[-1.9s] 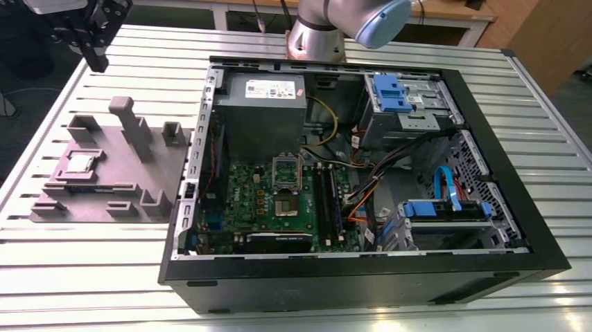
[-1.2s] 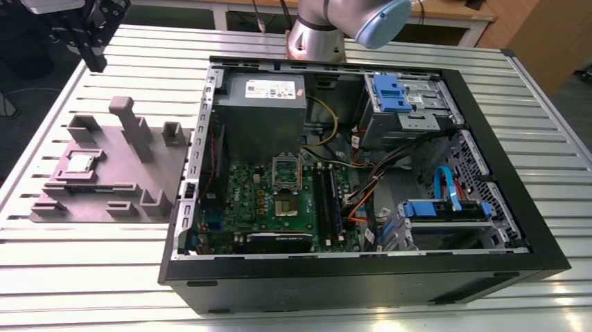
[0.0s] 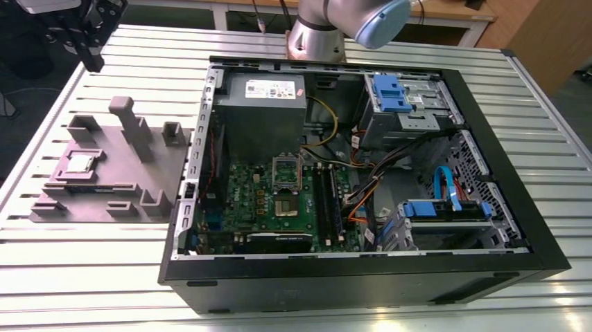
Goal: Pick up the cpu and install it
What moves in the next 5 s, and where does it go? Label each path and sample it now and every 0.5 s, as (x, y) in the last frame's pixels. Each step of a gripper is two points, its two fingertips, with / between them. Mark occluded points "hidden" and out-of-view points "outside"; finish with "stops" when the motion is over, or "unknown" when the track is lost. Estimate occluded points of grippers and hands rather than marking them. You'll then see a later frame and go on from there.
gripper: (97, 74)/(97, 74) (96, 74)/(96, 74) (95, 74)/(94, 74) (94, 74)/(94, 74) (92, 74)/(91, 74) (89, 74)/(88, 74) (85, 74)/(84, 74) (79, 74)/(78, 74) (73, 74)/(73, 74) (68, 74)/(68, 74) (64, 74)/(64, 74)

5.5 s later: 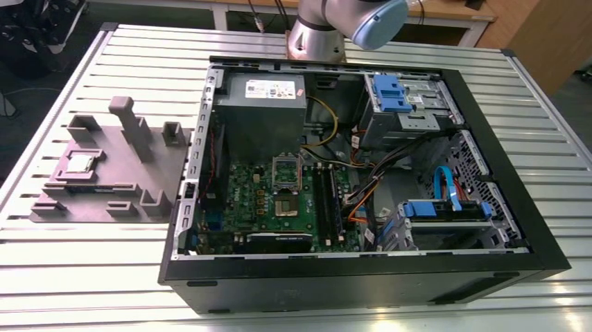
gripper: (60, 74)/(60, 74) (57, 74)/(57, 74) (54, 74)/(54, 74) (51, 74)/(51, 74) (48, 74)/(48, 74) (46, 74)/(45, 74) (43, 74)/(43, 74) (40, 74)/(40, 74) (39, 74)/(38, 74) stops

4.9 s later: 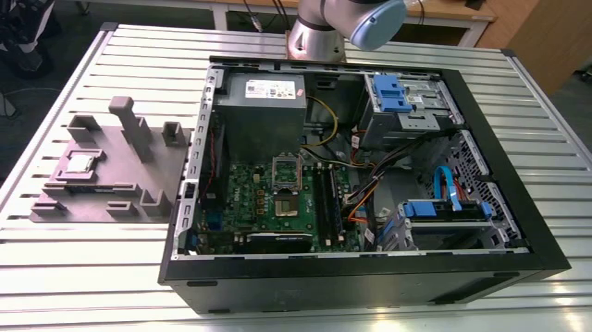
gripper: (35, 74)/(34, 74) (32, 74)/(32, 74) (29, 74)/(28, 74) (24, 74)/(24, 74) (20, 74)/(20, 74) (16, 74)/(16, 74) (10, 75)/(9, 75) (4, 75)/(4, 75) outside stops

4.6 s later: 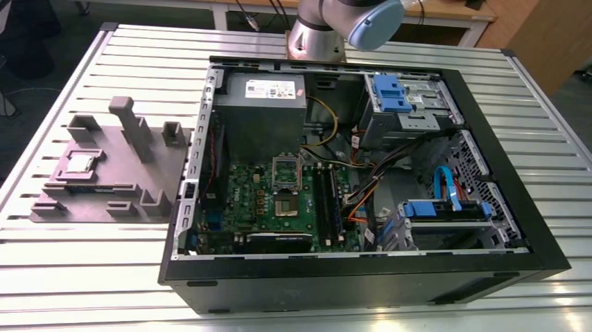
gripper: outside outside outside (8, 75)/outside (16, 74)/outside (19, 74)/outside (20, 75)/outside stops

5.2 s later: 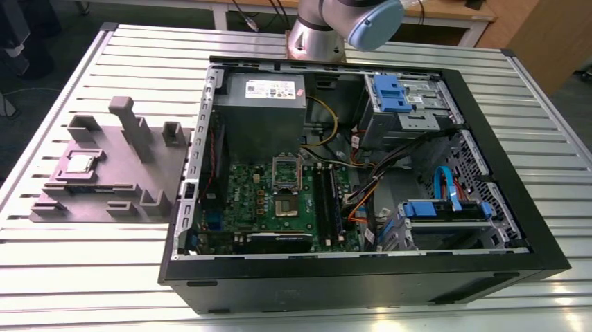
gripper: (22, 78)/outside (23, 79)/outside (24, 80)/outside (25, 81)/outside (26, 84)/outside (27, 85)/outside stops

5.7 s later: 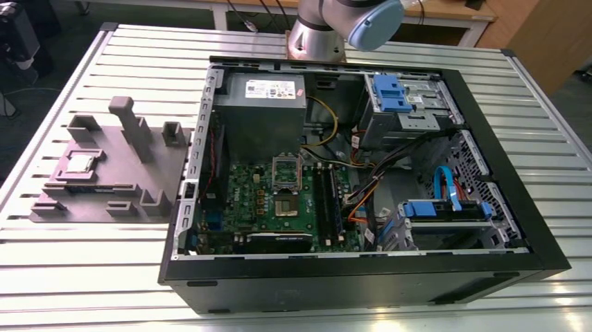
gripper: (32, 89)/outside (32, 89)/outside (32, 89)/outside (34, 92)/outside (38, 97)/outside (43, 102)/outside (45, 105)/(2, 104) (46, 106)/(3, 105) stops

